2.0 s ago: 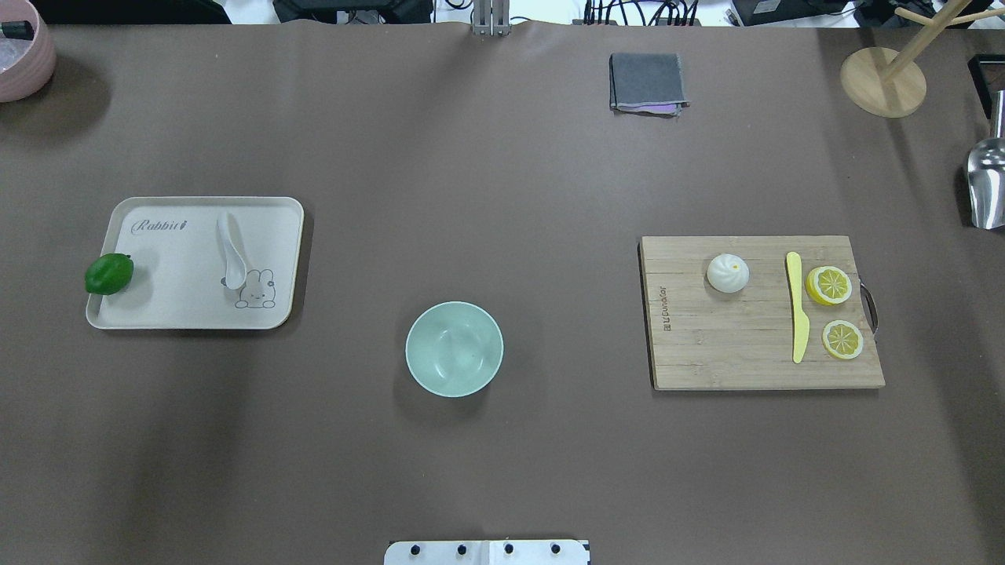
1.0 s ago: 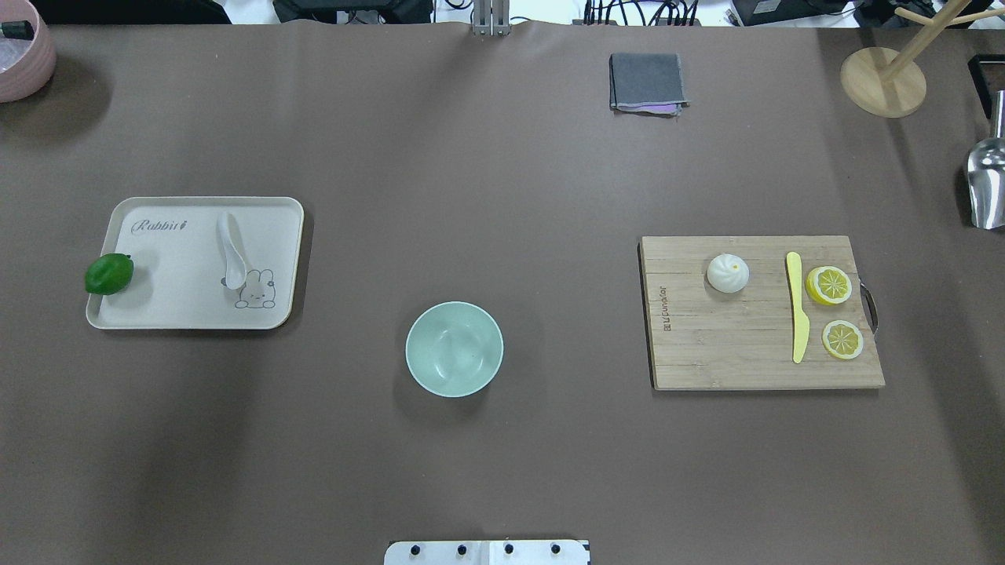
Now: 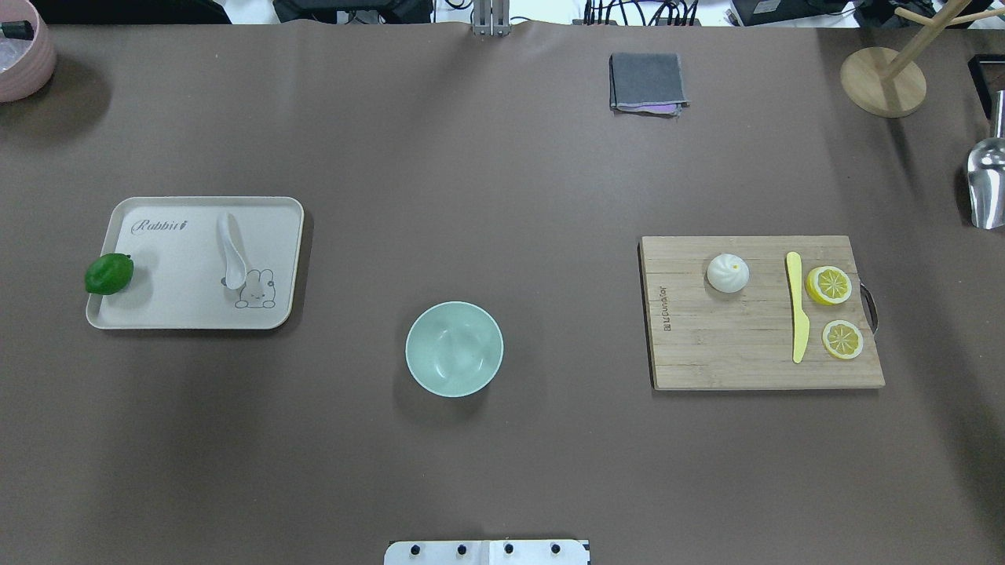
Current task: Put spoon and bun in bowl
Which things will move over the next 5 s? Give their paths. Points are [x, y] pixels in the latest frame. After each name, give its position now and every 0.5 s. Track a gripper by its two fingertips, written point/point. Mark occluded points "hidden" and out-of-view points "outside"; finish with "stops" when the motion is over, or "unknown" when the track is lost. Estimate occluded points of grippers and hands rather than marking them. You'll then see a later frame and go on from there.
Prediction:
white ceramic spoon: [232, 254] [232, 254] [232, 254] [232, 254] [232, 254] [231, 255] [238, 257] [254, 255] stops
robot's left gripper: outside outside/[6, 188] [85, 215]/[138, 214] [168, 226]/[216, 222] [200, 236]/[235, 233] [208, 238]/[239, 236] [231, 233]/[234, 233] [245, 224]/[245, 224] [235, 228]/[258, 226] [229, 249]/[276, 246] [234, 259]/[279, 258]
robot's right gripper: outside outside [865, 239]/[929, 239] [806, 248]/[869, 249] [801, 248]/[864, 249] stops

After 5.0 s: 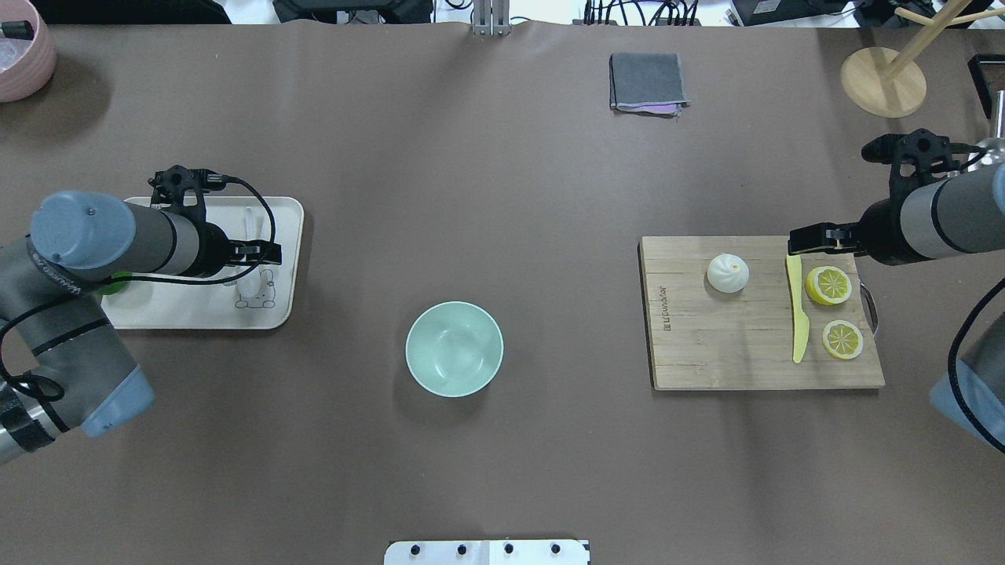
white ceramic spoon: [251, 259] [253, 259] [257, 257] [304, 235] [404, 259] [447, 306] [467, 327] [458, 336] stops
robot's left gripper: [234, 259]/[279, 257] [243, 261]/[271, 260] [252, 259]/[269, 258] [293, 241]/[310, 238] [400, 266]/[417, 259] [439, 314]/[455, 308] [438, 333]/[468, 323] [378, 324]/[432, 313] [179, 244]/[239, 247] outside/[3, 225] outside
robot's right gripper: [796, 248]/[858, 249] [795, 248]/[858, 249] [796, 249]/[858, 249] [794, 250]/[857, 251] [792, 252]/[854, 252] [790, 252]/[852, 251] [788, 251]/[850, 250] [783, 249]/[845, 249] [772, 250]/[834, 250] [743, 257]/[805, 256] [706, 271]/[758, 271]

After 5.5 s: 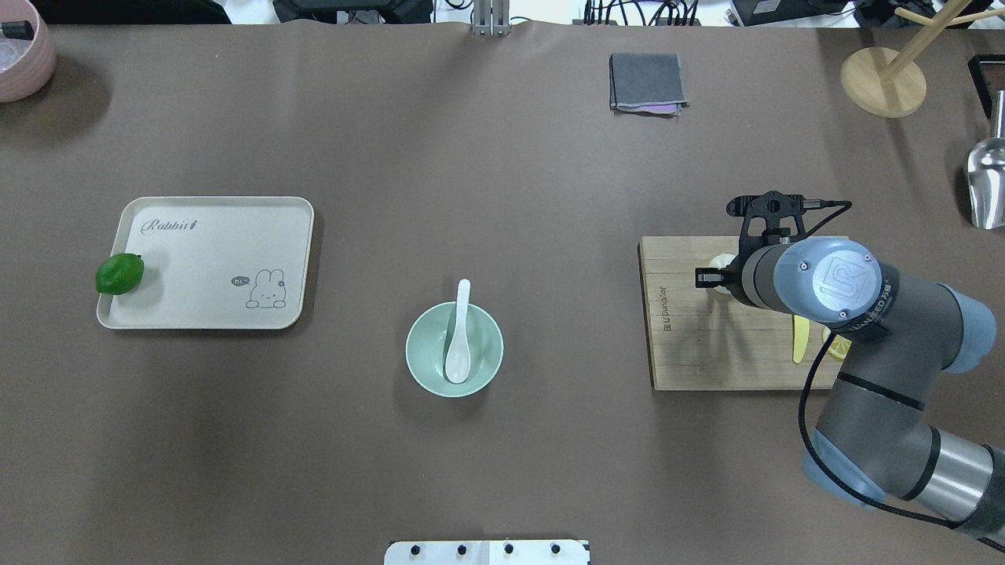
white steamed bun: [727, 273] [699, 268] hidden hidden hidden [441, 353] stops
robot's right gripper: [724, 277]/[739, 277] [706, 273]/[709, 273] [589, 280]/[592, 280] [469, 331]/[471, 332] [431, 335]/[461, 342] [429, 288]/[497, 304] [543, 211]/[611, 221] [729, 188]/[796, 182] [992, 225]/outside outside outside

